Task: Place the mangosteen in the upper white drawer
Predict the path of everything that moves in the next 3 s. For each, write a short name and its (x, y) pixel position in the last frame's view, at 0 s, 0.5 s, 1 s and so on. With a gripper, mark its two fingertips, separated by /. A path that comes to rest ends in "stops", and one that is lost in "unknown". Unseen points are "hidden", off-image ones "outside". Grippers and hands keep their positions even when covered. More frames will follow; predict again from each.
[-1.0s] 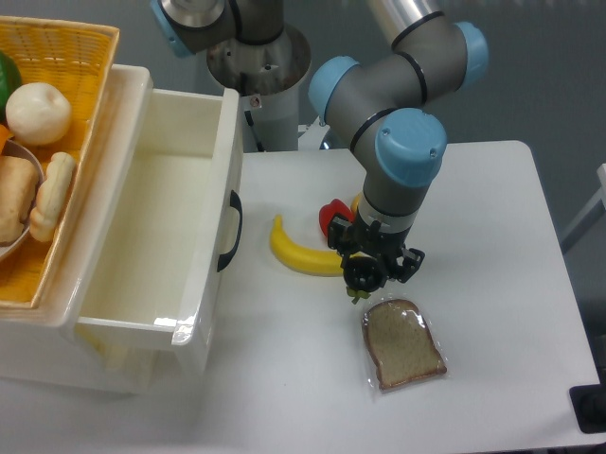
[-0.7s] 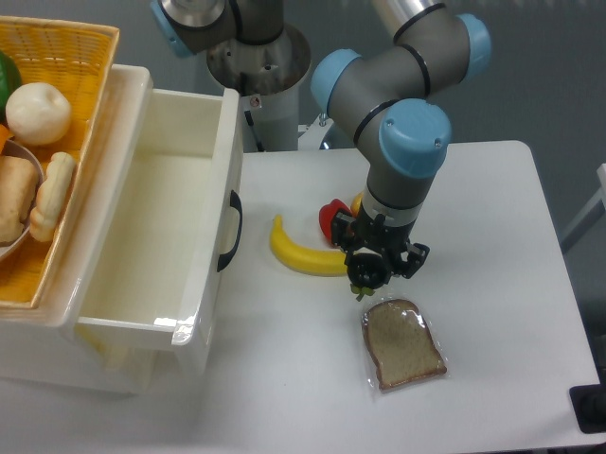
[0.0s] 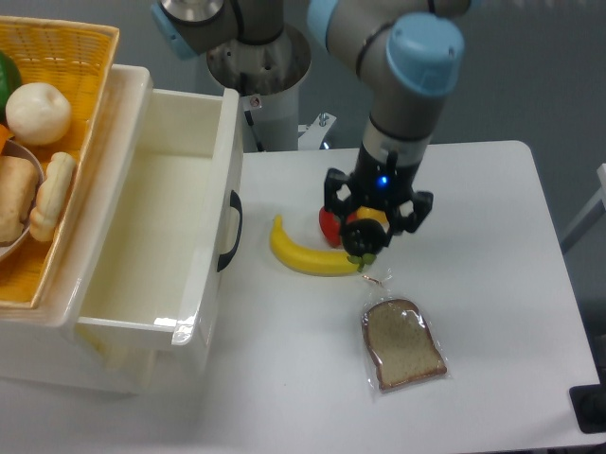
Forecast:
dark purple mangosteen: (364, 239) (311, 198) (240, 173) (202, 174) (184, 178) hidden hidden
gripper: (380, 240)/(352, 233) (330, 200)/(300, 194) (256, 174)/(224, 165) (209, 176)/(178, 166) (208, 180)/(160, 162) (218, 178)/(154, 154) (270, 188)/(206, 170)

